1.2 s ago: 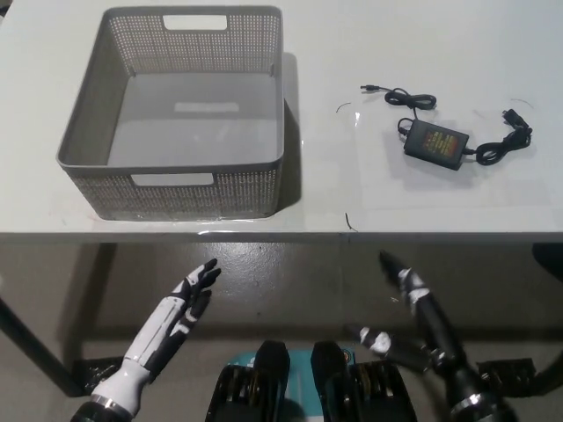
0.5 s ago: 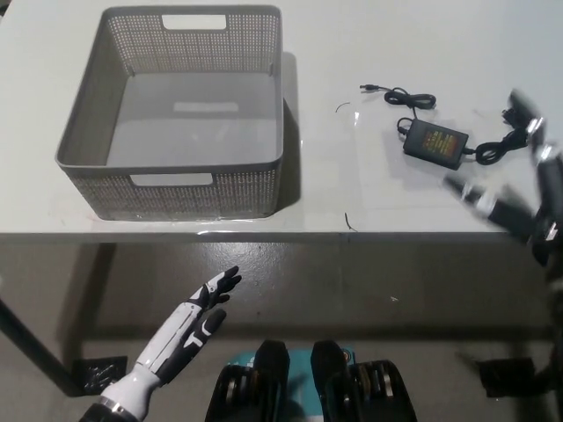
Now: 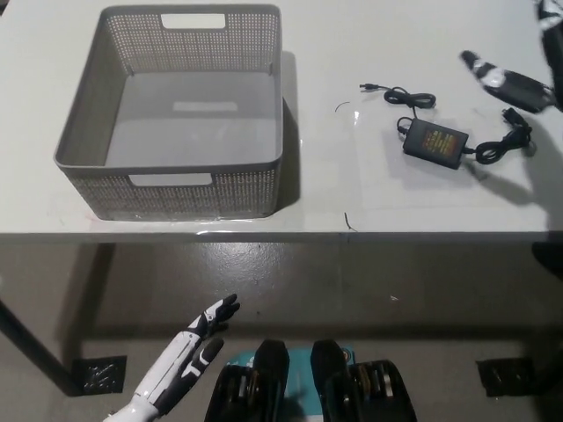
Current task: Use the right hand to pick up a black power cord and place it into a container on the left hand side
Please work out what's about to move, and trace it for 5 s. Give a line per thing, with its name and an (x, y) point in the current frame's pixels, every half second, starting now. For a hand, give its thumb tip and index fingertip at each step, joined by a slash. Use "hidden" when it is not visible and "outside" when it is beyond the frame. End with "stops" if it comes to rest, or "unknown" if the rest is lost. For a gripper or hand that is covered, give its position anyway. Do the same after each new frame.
black power adapter with cord: (446, 134) (446, 134) (446, 134) (446, 134) (446, 134) (447, 134) (451, 129) (456, 114) (464, 69) (472, 19) hidden
left hand: (220, 340)/(235, 295) (223, 341)/(237, 296) (224, 338)/(238, 292) (226, 334)/(240, 287) (228, 332)/(241, 284) (230, 331)/(243, 284) (233, 327)/(245, 280) (232, 321)/(244, 275) (229, 318)/(244, 275) (230, 319)/(243, 277) (234, 326)/(245, 282)
right hand: (463, 54)/(530, 0) (425, 58)/(464, 0) (417, 101)/(449, 39) (420, 127)/(444, 68) (414, 151)/(437, 96) (413, 169)/(435, 118) (425, 158)/(442, 113) (441, 129)/(453, 90) (448, 77)/(464, 43) (456, 20)/(475, 0) outside

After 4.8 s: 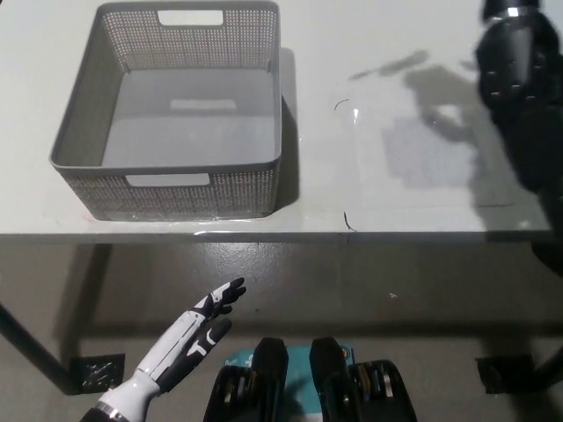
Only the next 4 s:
black power adapter with cord: hidden hidden (159, 13) (173, 60) (159, 139) (157, 155) stops
left hand: (230, 321)/(243, 280) (241, 333)/(247, 285) (256, 340)/(257, 289) (264, 342)/(264, 291) (270, 344)/(271, 294) (273, 343)/(274, 293) (261, 335)/(265, 286) (241, 310)/(250, 265) (237, 302)/(245, 258)
right hand: outside (209, 0)/(227, 0) (167, 17)/(183, 0) (169, 54)/(187, 0) (157, 82)/(181, 0) (230, 0)/(286, 0) (335, 95)/(419, 28) (357, 248)/(404, 157) (353, 302)/(390, 233)

